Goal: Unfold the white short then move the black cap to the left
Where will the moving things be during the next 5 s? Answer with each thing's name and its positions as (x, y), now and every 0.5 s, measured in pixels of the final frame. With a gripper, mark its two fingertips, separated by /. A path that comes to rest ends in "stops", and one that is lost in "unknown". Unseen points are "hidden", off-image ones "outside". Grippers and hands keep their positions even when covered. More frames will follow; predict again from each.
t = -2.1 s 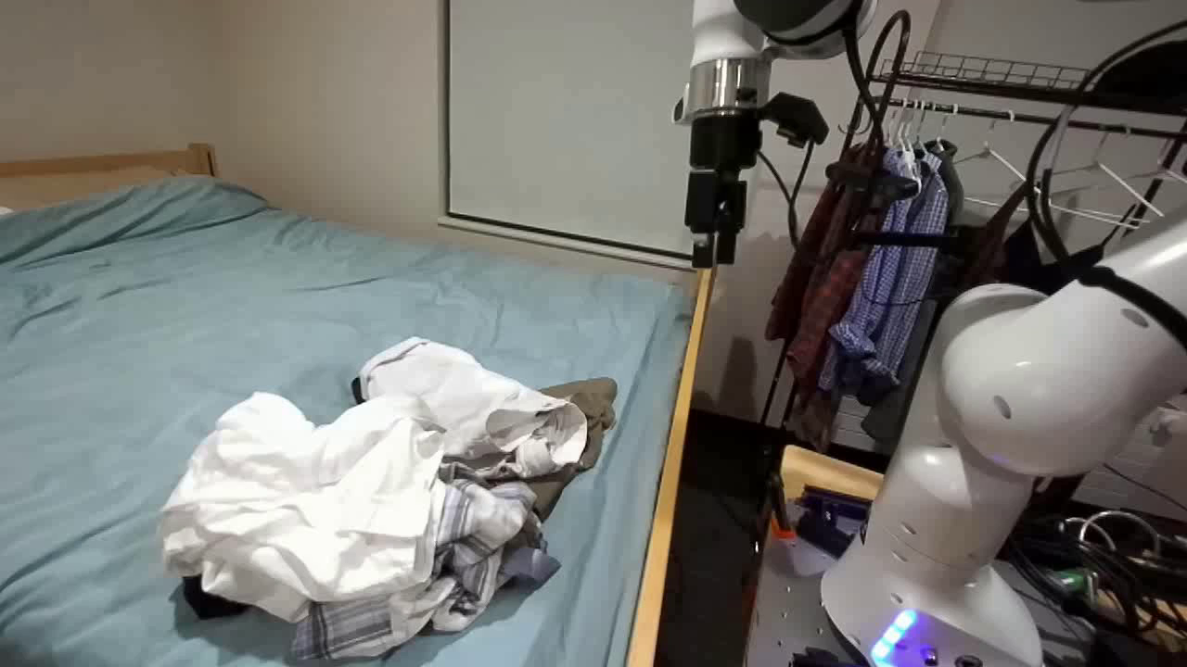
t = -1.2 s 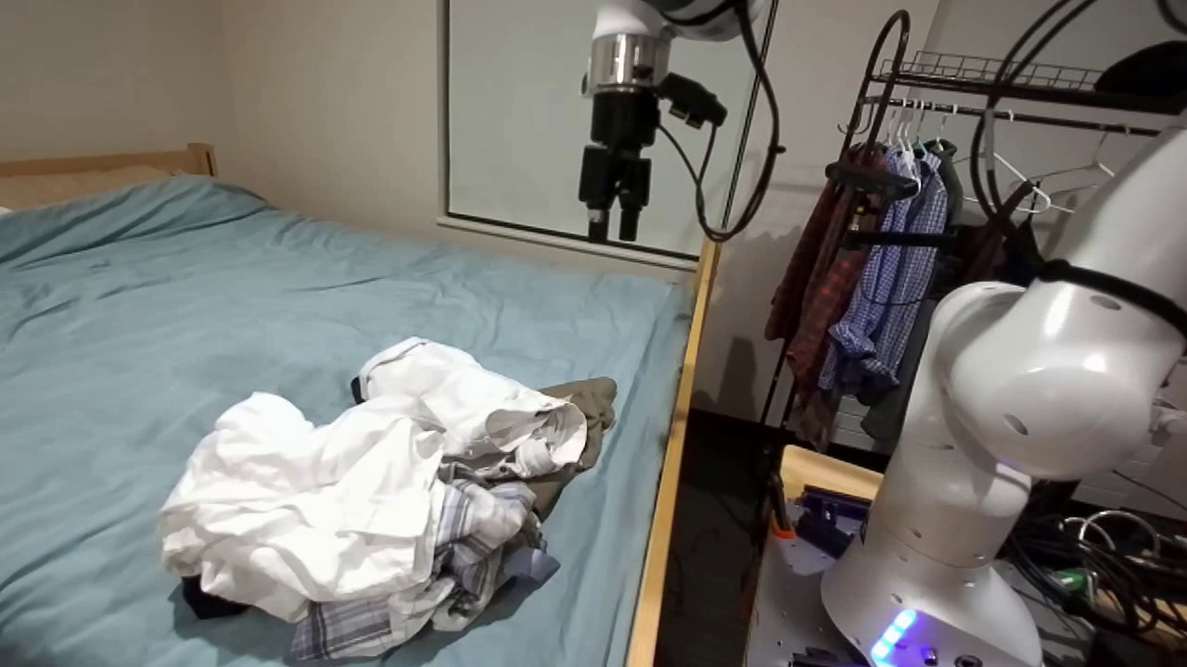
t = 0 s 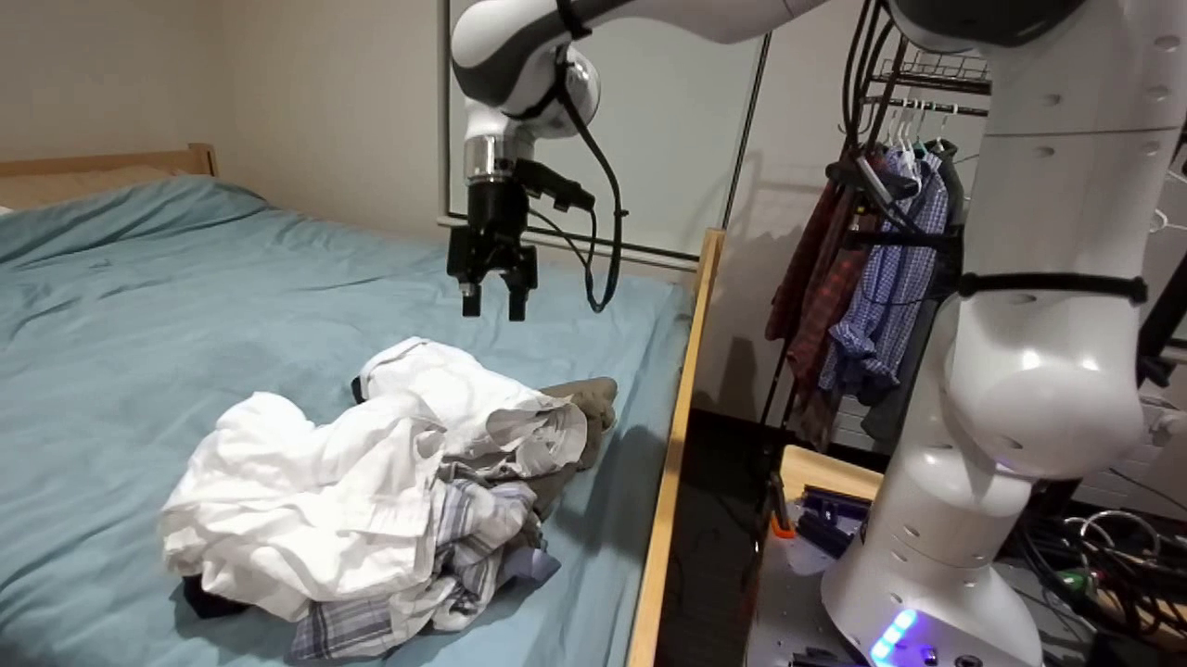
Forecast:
white shorts: (475, 409) (475, 409) (475, 409) (475, 409) (475, 409) (475, 409) (475, 409) (490, 399) (509, 374) (521, 386) (518, 393)
gripper: (517, 320)/(475, 317) (531, 404)/(481, 396) (530, 402)/(474, 393) (525, 430)/(468, 412) (491, 457)/(443, 428) (462, 451)/(442, 427) (453, 442)/(450, 439) (493, 382)/(491, 379) (556, 301)/(555, 299) (543, 327)/(539, 313) (540, 356)/(530, 325)

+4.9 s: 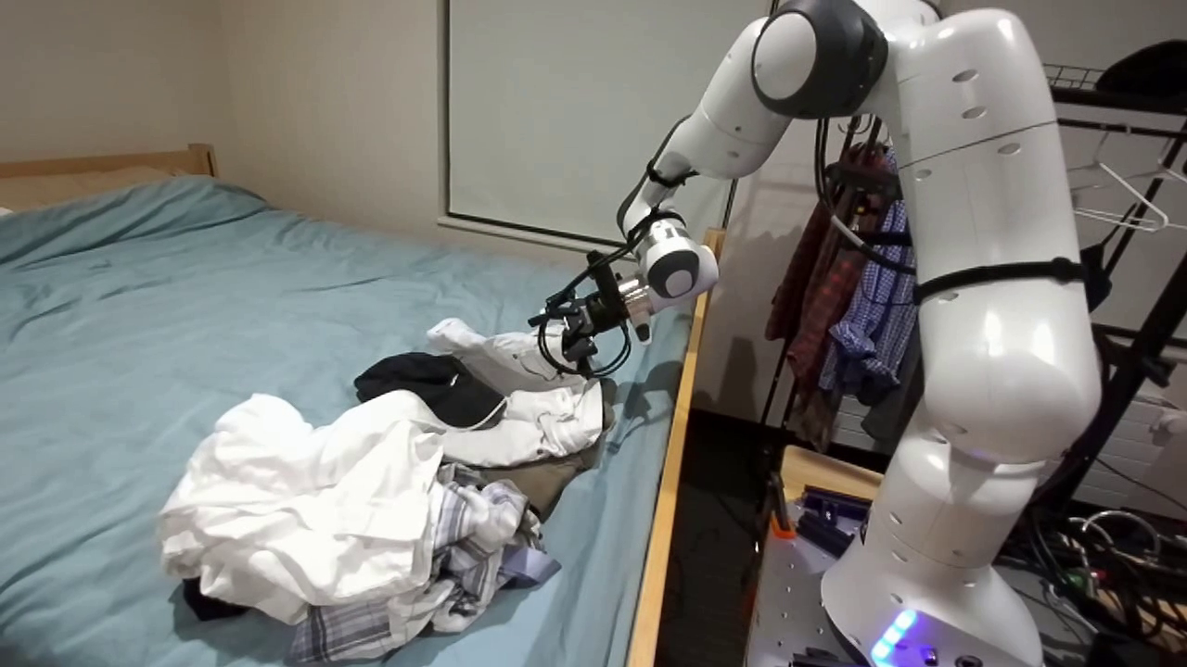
gripper: (538, 355)/(530, 326) (572, 339)/(564, 303) (599, 311)/(595, 276) (595, 301)/(583, 261) (593, 256)/(569, 211) (530, 308)/(482, 271) (531, 350)/(479, 328) (571, 316)/(522, 316) (572, 309)/(525, 314) (561, 276)/(521, 296) (557, 276)/(516, 295)

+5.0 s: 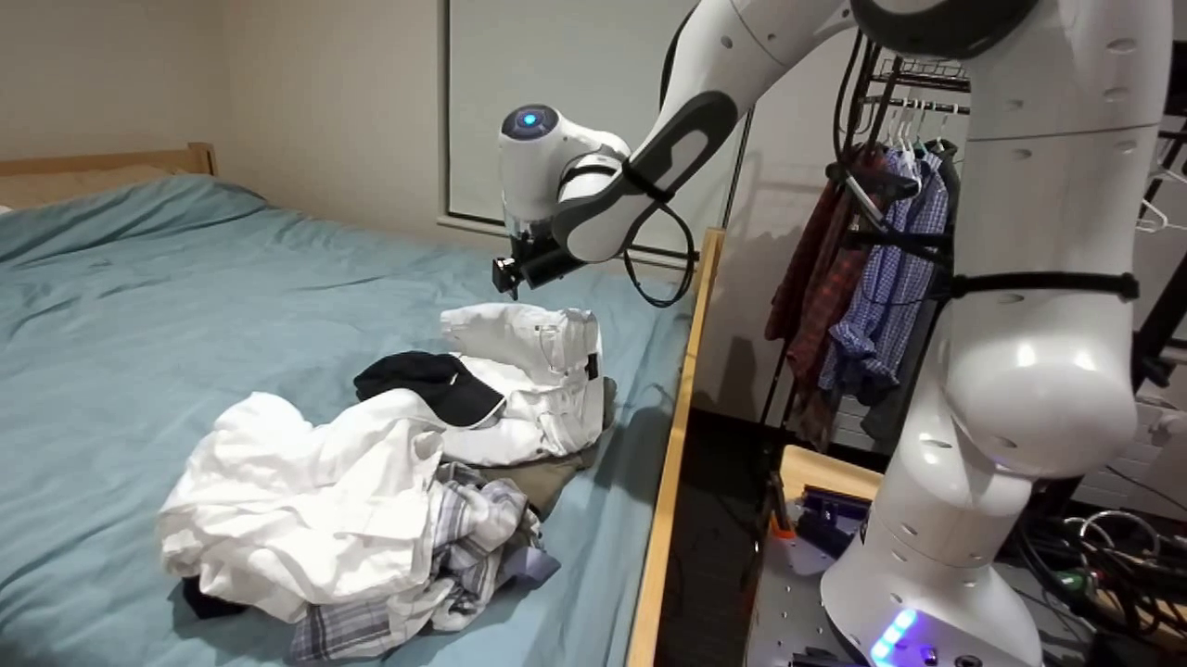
gripper: (557, 276)/(516, 295) (541, 302)/(500, 320) (545, 282)/(507, 299) (569, 285)/(532, 302) (599, 316)/(563, 327) (549, 308)/(506, 309) (549, 353)/(505, 343) (541, 364)/(497, 353) (525, 402)/(483, 387) (507, 406)/(467, 388) (477, 409)/(436, 386)

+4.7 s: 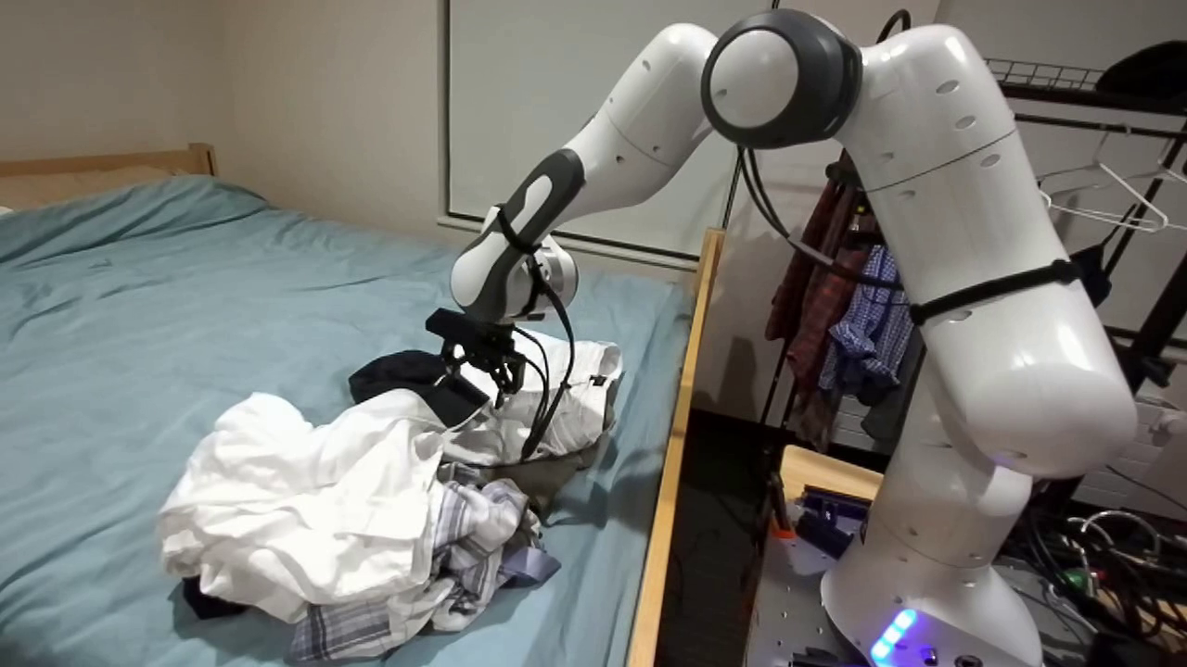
black cap: (417, 387) (415, 383) (413, 379) (412, 376) (413, 378) (430, 371) (458, 349) (480, 320) (542, 294) (599, 289) (578, 299)
gripper: (497, 406)/(456, 387) (475, 418)/(435, 393) (470, 423)/(437, 392) (455, 401)/(429, 370) (436, 375)/(424, 362) (456, 367)/(453, 363) (508, 324)/(506, 321) (520, 276)/(518, 273) (576, 237)/(575, 234) (635, 246)/(634, 243) (590, 249)/(588, 246)

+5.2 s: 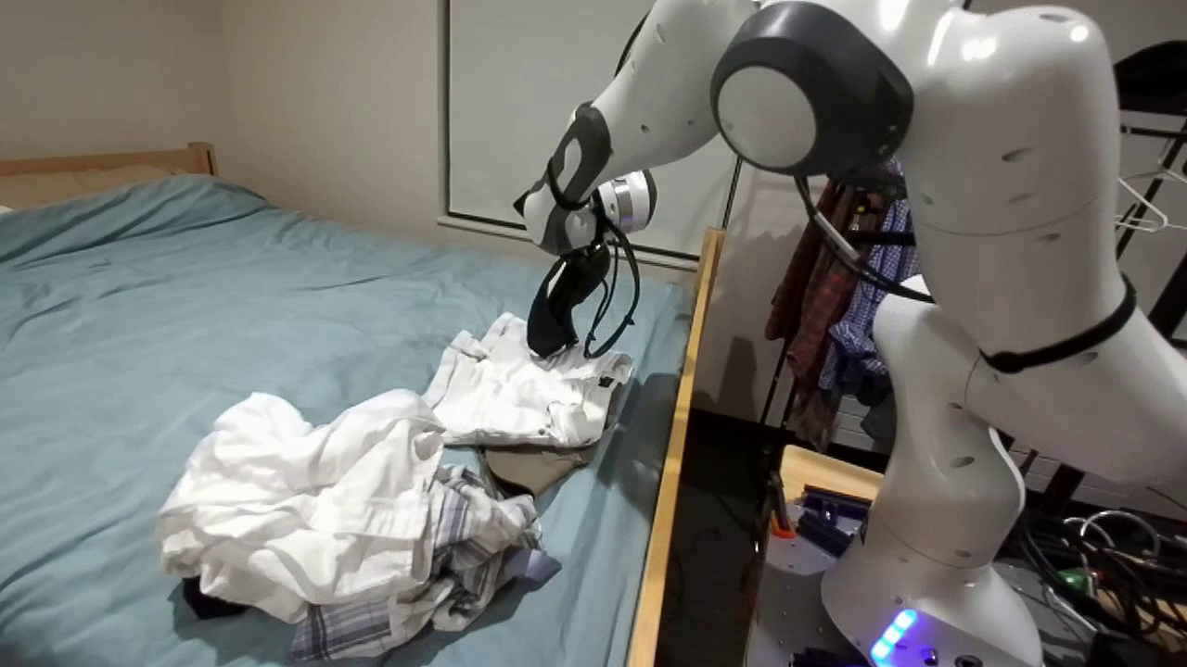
black cap: (564, 302) (531, 299) (498, 296) (462, 285) (364, 250) (337, 285) (189, 333) (200, 387) (278, 504) (321, 476) (354, 563)
gripper: (573, 253)/(571, 251) (560, 259)/(557, 256) (541, 273)/(537, 271) (468, 205)/(463, 203) (387, 145)/(381, 141) (357, 177)/(351, 173) (231, 201)/(223, 194) (240, 266)/(233, 260) (376, 415)/(356, 400) (449, 421)/(411, 386) (501, 416)/(455, 376)

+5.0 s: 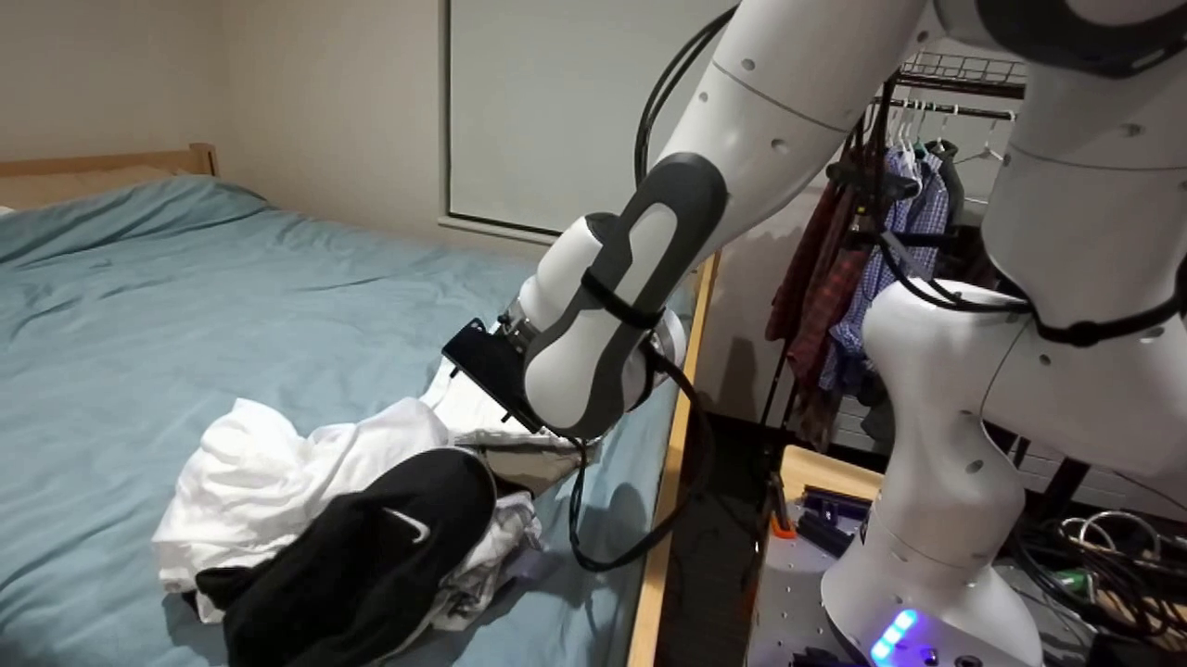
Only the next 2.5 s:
gripper: (501, 416)/(455, 376) (519, 389)/(471, 352) (487, 369)/(430, 337) (467, 345)/(409, 310) (453, 372)/(388, 347) (468, 413)/(402, 407)

